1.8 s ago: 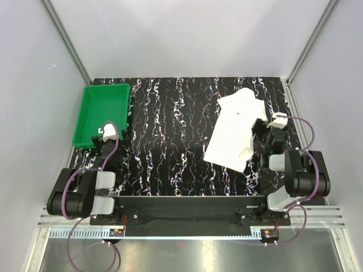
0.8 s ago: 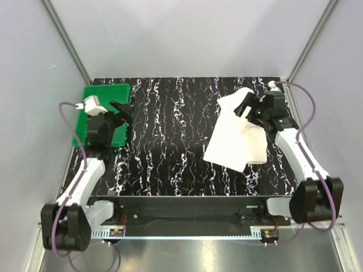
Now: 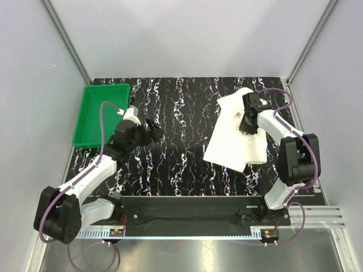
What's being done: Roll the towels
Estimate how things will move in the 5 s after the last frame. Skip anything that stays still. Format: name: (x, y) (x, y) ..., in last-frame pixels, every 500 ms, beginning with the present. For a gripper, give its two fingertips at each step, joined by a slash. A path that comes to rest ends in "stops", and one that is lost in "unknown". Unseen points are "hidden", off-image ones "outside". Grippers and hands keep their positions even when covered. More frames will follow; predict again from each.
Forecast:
large white towel: (245, 125) (245, 125) (245, 125) (245, 125) (227, 122) (190, 127) (166, 136) (165, 134) (166, 132) (170, 130) (171, 130)
small white towel: (229, 139) (229, 139) (229, 139) (229, 139) (224, 141) (212, 143) (204, 143) (205, 143) (230, 122) (264, 94) (267, 96)
robot's left gripper: (149, 136)/(164, 131) (148, 137)/(164, 133) (147, 139)/(162, 136) (147, 140)/(163, 137) (146, 141)/(162, 138) (129, 131)/(147, 128) (131, 145)/(149, 141) (143, 148)/(160, 145) (145, 141)/(162, 136) (150, 144)/(167, 141) (144, 138)/(162, 136)
robot's right gripper: (243, 132)/(246, 133) (244, 129)/(244, 129) (240, 127)/(250, 130) (245, 131)/(246, 131) (235, 116)/(235, 116) (163, 115)/(183, 112) (199, 132)/(217, 134) (204, 141)/(204, 142) (246, 116)/(247, 116) (263, 86)/(276, 96) (225, 126)/(232, 130)

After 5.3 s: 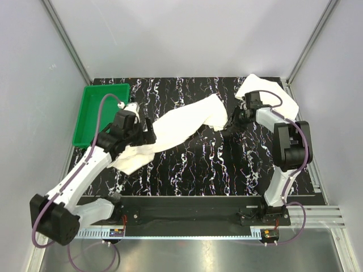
large white towel: (171, 130) (171, 130) (172, 131) (180, 132) (197, 137) (212, 140) stops
green plastic tray: (102, 115) (102, 115) (102, 115) (102, 115) (102, 115) (102, 115) (102, 115) (99, 108) (98, 103) stops
robot's left gripper: (136, 140)/(155, 137) (129, 147)/(149, 145) (126, 148)/(145, 146) (117, 152)/(136, 144) (122, 153)/(139, 145) (127, 140)/(144, 133) (119, 148)/(136, 139) (104, 143)/(120, 133) (104, 130)/(120, 121) (122, 139)/(140, 133) (136, 141)/(141, 140)
robot's right gripper: (224, 127)/(231, 131) (226, 125)/(231, 128) (228, 126)/(228, 126) (248, 107)/(248, 107) (266, 111)/(266, 111) (266, 112)/(266, 112) (264, 113)/(264, 113) (263, 113)/(263, 113) stops

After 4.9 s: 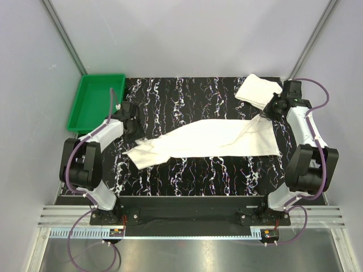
large white towel: (212, 140) (210, 131) (207, 106) (192, 146) (191, 162) (187, 165) stops
robot's left gripper: (133, 142)/(143, 138) (139, 116)/(139, 116) (127, 88)/(127, 88) (124, 152)/(125, 152) (123, 164)/(132, 160) (123, 149)/(141, 143) (111, 150)/(127, 141) (111, 147)/(124, 140) (120, 141)/(122, 140) (123, 140)/(125, 139) (126, 139)/(128, 138)
robot's right gripper: (261, 115)/(261, 115) (265, 105)/(265, 105) (284, 79)/(284, 79) (272, 138)/(272, 138) (281, 135)/(295, 152) (254, 133)/(267, 145) (258, 126)/(271, 136) (256, 127)/(268, 137) (256, 128)/(267, 137) (262, 132)/(270, 138) (267, 136)/(267, 136)

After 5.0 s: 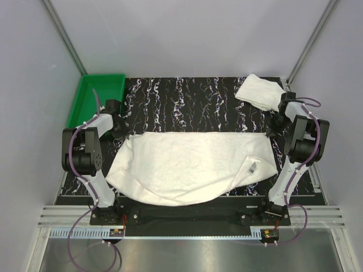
large white towel: (188, 165) (196, 153) (201, 134) (209, 163) (203, 157) (202, 144) (199, 144) stops
robot's left gripper: (126, 139)/(128, 138) (126, 122)/(128, 122) (110, 125)/(112, 124) (123, 123)/(124, 122) (141, 114)/(142, 113) (134, 107)/(135, 107) (121, 117)/(136, 109) (107, 153)/(121, 141) (115, 173)/(122, 157) (107, 170)/(117, 156) (110, 180)/(120, 167)
robot's right gripper: (267, 136)/(267, 136) (279, 108)/(279, 108) (300, 112)/(300, 112) (295, 111)/(295, 111) (275, 112)/(275, 112) (268, 92)/(280, 104) (271, 110)/(286, 122) (264, 119)/(278, 134) (246, 124)/(260, 137) stops

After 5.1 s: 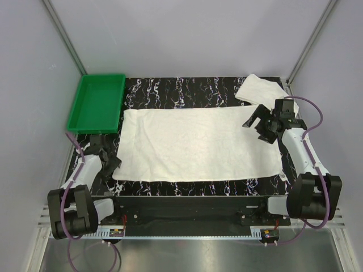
large white towel: (199, 144) (199, 144) (200, 143) (200, 143) (200, 143) (200, 143) (200, 143) (200, 143) (202, 132) (202, 128) (202, 124)
robot's left gripper: (110, 177)/(118, 168) (118, 168)/(118, 168) (121, 149)/(121, 149) (127, 150)/(127, 150) (128, 150)/(128, 150) (126, 150)/(126, 150) (123, 156)/(123, 156) (125, 153)/(125, 153) (124, 128)/(124, 128) (125, 118)/(125, 118) (126, 111)/(126, 111)
robot's right gripper: (244, 125)/(258, 136) (245, 127)/(259, 139) (264, 134)/(277, 149) (273, 157)/(281, 174) (273, 167)/(275, 172) (277, 161)/(277, 161) (279, 155)/(279, 156) (278, 150)/(278, 150) (277, 129)/(277, 130) (271, 117)/(272, 117) (267, 111)/(267, 112)

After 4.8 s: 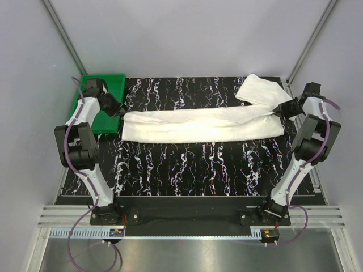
large white towel: (203, 125) (201, 123) (201, 121) (202, 121) (202, 121) (202, 121) (203, 121) (205, 120) (209, 122) (212, 124) (215, 126)
robot's left gripper: (125, 112)/(125, 112) (125, 111)/(125, 111) (125, 111)/(125, 111) (117, 107)/(127, 94) (112, 100)/(124, 87) (128, 135)/(143, 125) (134, 133)/(148, 124) (134, 134)/(149, 125) (132, 140)/(147, 131) (132, 142)/(146, 132) (133, 133)/(146, 123)
robot's right gripper: (271, 112)/(271, 113) (266, 108)/(267, 109) (267, 110)/(268, 115) (272, 106)/(274, 122) (275, 113)/(279, 131) (272, 130)/(280, 145) (274, 136)/(278, 143) (276, 131)/(278, 136) (283, 137)/(283, 137) (293, 142)/(293, 142) (292, 131)/(292, 131)

